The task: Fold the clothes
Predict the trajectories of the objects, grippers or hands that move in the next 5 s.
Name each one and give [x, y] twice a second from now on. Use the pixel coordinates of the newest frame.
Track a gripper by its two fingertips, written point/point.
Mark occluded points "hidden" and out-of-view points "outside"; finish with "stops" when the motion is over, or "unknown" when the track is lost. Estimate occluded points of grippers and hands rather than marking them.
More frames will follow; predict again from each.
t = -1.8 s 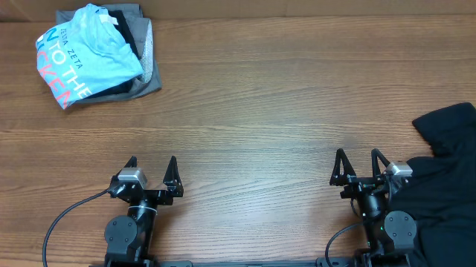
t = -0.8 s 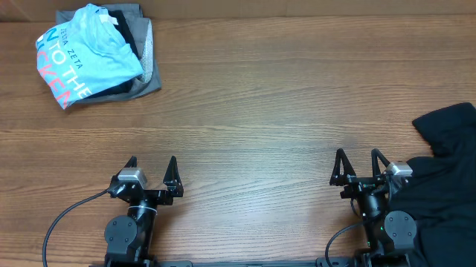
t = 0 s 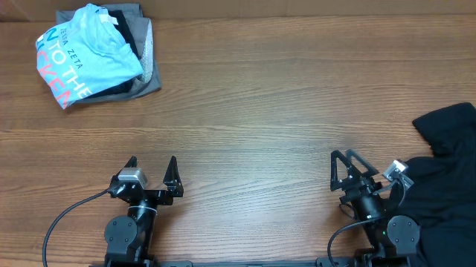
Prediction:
black t-shirt: [443, 193] [443, 193] [443, 193] [443, 193] [443, 193] [443, 193] [443, 193] [443, 193] [443, 193] [436, 187] [388, 160]
robot's right gripper: [333, 153]/[346, 152] [330, 167]/[341, 149] [385, 108]/[418, 127] [402, 100]/[439, 126] [433, 101]/[463, 129] [428, 120]/[453, 143] [425, 131]/[446, 149] [435, 141]/[447, 152] [440, 147]/[441, 147] [417, 118]/[417, 118] [315, 87]/[315, 87]

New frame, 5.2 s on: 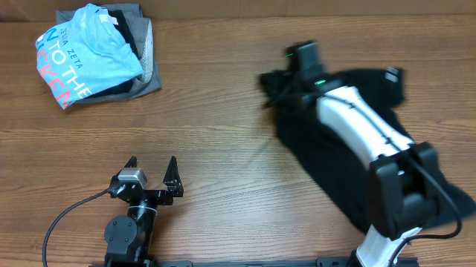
black t-shirt: [364, 147] [295, 141] [295, 141] [295, 141] [295, 141] [295, 141] [295, 141] [295, 141] [298, 140] [306, 138] [325, 131]
robot's right gripper: [265, 88]/[265, 88] [184, 129]/[203, 126] [285, 71]/[318, 86] [406, 96]/[433, 126] [436, 131]/[451, 165] [410, 122]/[427, 153] [405, 131]/[421, 158] [404, 134]/[417, 154] [415, 136]/[415, 137] [428, 109]/[428, 109] outside

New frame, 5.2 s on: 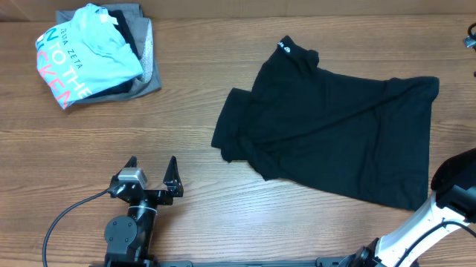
robot's left gripper: [137, 158]/[173, 157] [137, 158]/[173, 157] [140, 158]/[175, 157] [161, 159]/[189, 162] [156, 156]/[186, 156] [186, 136]/[216, 134] [215, 164]/[249, 154] [236, 157]/[267, 147] [239, 159]/[270, 150] [242, 158]/[273, 152] [243, 156]/[273, 151]
robot's right gripper: [470, 46]/outside [464, 64]/outside [439, 81]/[467, 122] [408, 133]/[435, 172] [384, 139]/[407, 174] stops

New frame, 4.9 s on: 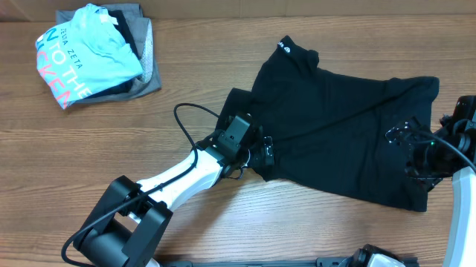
black t-shirt: [332, 128] [332, 128] [332, 128] [331, 127] [323, 123] [315, 125] [315, 125] [315, 125] [315, 125] [315, 125] [311, 129]
robot's left gripper: [242, 157]/[274, 151] [253, 154]/[263, 153] [257, 155]/[258, 155] [255, 153]/[255, 153] [208, 137]/[208, 137] [208, 138]/[209, 137] [208, 138]/[209, 137] [207, 138]/[209, 137] [208, 138]/[208, 138] [219, 137]/[219, 137] [254, 162]/[254, 162]
robot's right gripper: [383, 136]/[407, 170] [382, 138]/[407, 171] [382, 138]/[407, 171] [382, 142]/[407, 176] [377, 152]/[402, 186] [348, 187]/[370, 220] [346, 198]/[362, 233] [352, 203]/[364, 237] [354, 220]/[354, 221] [376, 203]/[376, 203] [402, 195]/[402, 195]

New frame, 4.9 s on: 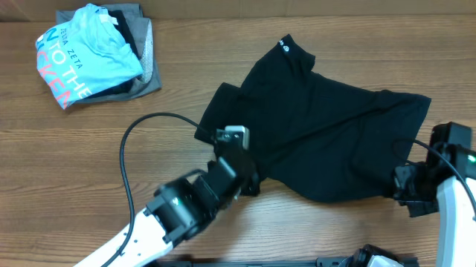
black t-shirt: [311, 128] [310, 130] [316, 142] [316, 141] [315, 136] [315, 137] [315, 137] [315, 137] [315, 137] [315, 137] [306, 136]
robot's left gripper: [252, 161]/[252, 161] [258, 167]/[258, 167] [268, 181]/[268, 181] [260, 154]/[260, 154] [258, 132]/[260, 132] [250, 113]/[261, 111] [205, 120]/[237, 118] [229, 133]/[233, 134] [232, 141]/[234, 141] [233, 143]/[237, 144] [226, 142]/[226, 142]
robot's right gripper: [397, 198]/[397, 198] [425, 185]/[425, 185] [430, 197]/[430, 197] [434, 181]/[434, 182] [430, 165]/[430, 166] [425, 159]/[425, 160] [410, 134]/[426, 171] [397, 134]/[416, 169] [396, 134]/[416, 169] [395, 137]/[416, 171] [394, 139]/[415, 173]

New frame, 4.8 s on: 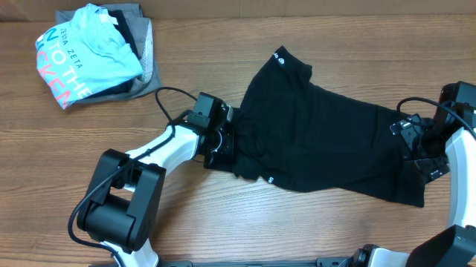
black t-shirt: [315, 137] [292, 134] [248, 131] [242, 131] stops
robot's left gripper: [233, 146]/[233, 146] [196, 131]/[196, 131] [152, 134]/[152, 133] [151, 136]/[155, 133] [161, 148]/[192, 135] [155, 161]/[183, 151] [159, 151]/[178, 147] [168, 154]/[173, 153] [171, 152]/[171, 152] [171, 149]/[172, 149] [173, 146]/[173, 146]
robot's right gripper: [394, 138]/[416, 172] [393, 140]/[415, 174] [380, 142]/[402, 174] [343, 134]/[370, 159] [339, 132]/[367, 156] [339, 132]/[367, 155] [338, 136]/[364, 158] [331, 142]/[351, 160] [328, 144]/[344, 159] [336, 149]/[342, 155] [346, 162]/[346, 162]

